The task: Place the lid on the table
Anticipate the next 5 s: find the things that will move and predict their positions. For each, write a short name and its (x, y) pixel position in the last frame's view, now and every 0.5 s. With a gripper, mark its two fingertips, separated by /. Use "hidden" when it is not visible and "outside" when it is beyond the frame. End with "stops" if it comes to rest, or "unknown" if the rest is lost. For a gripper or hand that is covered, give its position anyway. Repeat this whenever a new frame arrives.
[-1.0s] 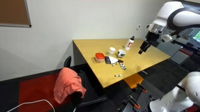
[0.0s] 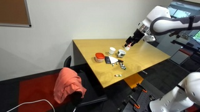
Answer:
gripper: (131, 46)/(125, 46) (126, 47)/(120, 47) (125, 48)/(119, 48) (118, 51)/(112, 51) (112, 53)/(106, 53) (111, 53)/(106, 53) (109, 53)/(103, 53) (108, 55)/(103, 55) (107, 55)/(103, 55) (107, 56)/(104, 56) (106, 57)/(104, 57)

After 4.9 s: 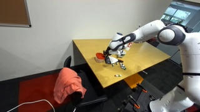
red plastic lid: (101, 56) (101, 55) (100, 53) (101, 54) (101, 55) (102, 57) (101, 54) (102, 49) (103, 46) (104, 45) (102, 47)
gripper: (106, 57)/(104, 57) (105, 57)/(105, 57) (104, 54)/(104, 54) (105, 54)/(105, 54) (106, 56)/(105, 56) (107, 57)/(106, 57) (106, 55)/(105, 55) (106, 49)/(106, 49) (109, 47)/(108, 46) (108, 46)/(107, 46) (105, 48)/(105, 48)

